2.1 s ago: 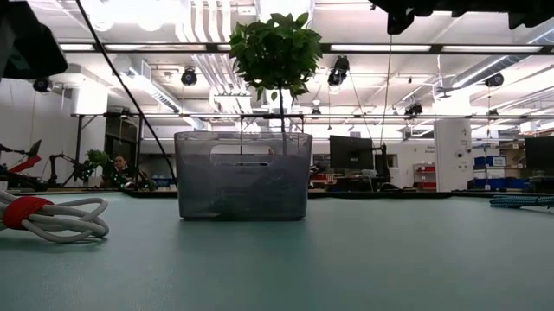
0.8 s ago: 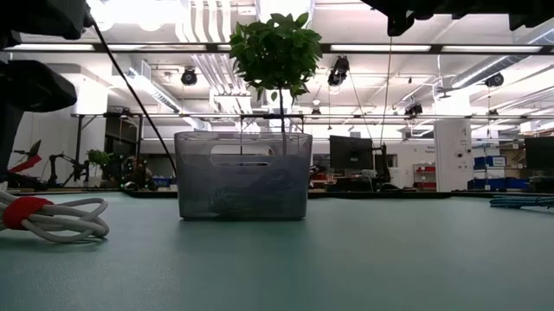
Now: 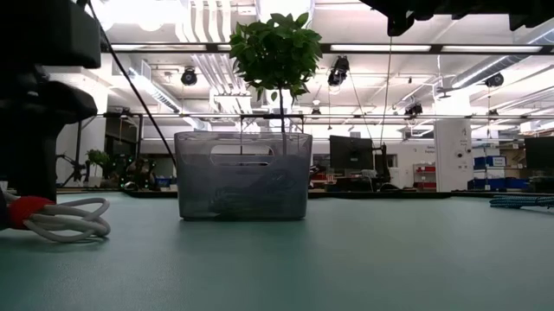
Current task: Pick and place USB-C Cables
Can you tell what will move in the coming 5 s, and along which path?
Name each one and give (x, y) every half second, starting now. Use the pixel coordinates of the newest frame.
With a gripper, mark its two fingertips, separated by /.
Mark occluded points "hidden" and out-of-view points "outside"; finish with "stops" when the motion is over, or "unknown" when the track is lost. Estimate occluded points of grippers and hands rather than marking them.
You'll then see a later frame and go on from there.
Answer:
white coiled cable with red strap: (45, 217) (56, 192) (98, 132) (189, 92) (245, 71) (248, 79) (249, 103) (247, 140) (244, 151) stops
left gripper: (2, 229)/(42, 219) (16, 206)/(33, 200) (63, 144)/(76, 137) (177, 101)/(186, 96) (247, 78)/(253, 75) (250, 85)/(255, 82) (251, 109)/(256, 105) (247, 144)/(252, 141) (242, 156)/(248, 154) stops
right gripper: (358, 0)/(359, 0) (357, 0)/(358, 0) (362, 1)/(363, 0) (367, 5)/(368, 1) (369, 8)/(370, 2) (368, 9)/(369, 4) (367, 12)/(368, 6) (367, 20)/(368, 14) (366, 27)/(367, 22) stops

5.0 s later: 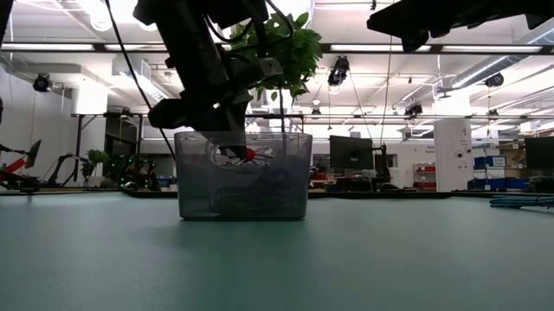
white coiled cable with red strap: (242, 155) (242, 155) (241, 161) (239, 172) (238, 184) stops
left gripper: (240, 160)/(246, 156) (240, 160)/(246, 156) (238, 160)/(246, 157) (236, 161)/(245, 158) (233, 162)/(245, 159) (240, 120)/(251, 117) (249, 67)/(258, 64) (258, 13)/(266, 11) outside outside outside
right gripper: (366, 27)/(367, 22) (366, 27)/(367, 22) (366, 27)/(367, 22) (366, 27)/(367, 22) (366, 27)/(367, 22) (385, 59)/(388, 56) (408, 99)/(413, 99) (431, 140)/(439, 143) (489, 178)/(497, 178) (504, 193)/(522, 185) (504, 206)/(522, 197)

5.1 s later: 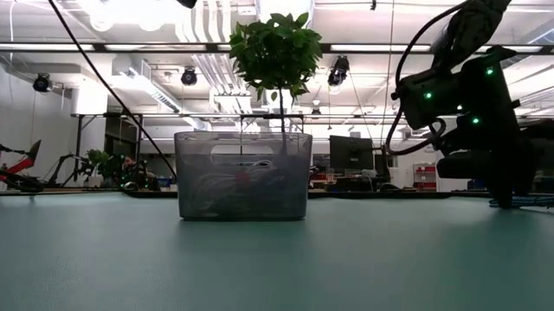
blue braided cable: (525, 202) (517, 199) (482, 171) (387, 105) (348, 46) (332, 19) (319, 9) (314, 9) (309, 16) (277, 49) (249, 63)
left gripper: outside outside outside outside outside outside outside outside outside (283, 43)/(287, 38) (256, 64)/(261, 59)
right gripper: (504, 209)/(522, 200) (499, 204)/(506, 200) (459, 168)/(464, 164) (371, 83)/(371, 77) (346, 34)/(348, 28) outside outside outside outside (363, 35)/(367, 18) (397, 58)/(401, 46)

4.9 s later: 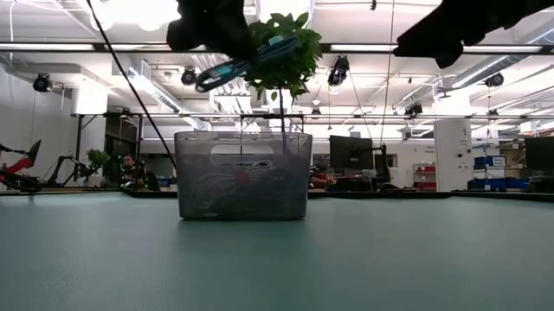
blue braided cable: (248, 63) (257, 64) (272, 71) (278, 111) (279, 138) (278, 149) (278, 164) (277, 180) stops
left gripper: (254, 64)/(259, 59) (263, 68)/(270, 63) (267, 80)/(276, 76) (274, 127)/(281, 122) (272, 145)/(280, 142) (272, 153)/(280, 150) (271, 158)/(281, 154) (271, 157)/(283, 153) (276, 122)/(287, 116) (273, 73)/(281, 67) (221, 29)/(229, 23)
right gripper: (393, 53)/(397, 40) (409, 75)/(413, 66) (411, 75)/(416, 67) (412, 73)/(416, 66) (412, 73)/(416, 66) (412, 73)/(416, 66) (412, 73)/(416, 66) (412, 73)/(416, 66) (412, 73)/(416, 66) (404, 56)/(408, 49) (383, 47)/(384, 41)

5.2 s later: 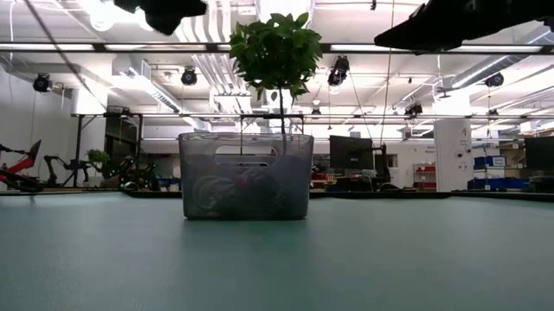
left gripper: (201, 12)/(208, 6) (155, 21)/(159, 16) (127, 30)/(130, 26) (124, 49)/(126, 44) (130, 65)/(132, 60) stops
right gripper: (375, 43)/(375, 38) (380, 68)/(380, 63) (395, 75)/(396, 70) (417, 63)/(418, 59) (429, 52)/(430, 48) stops

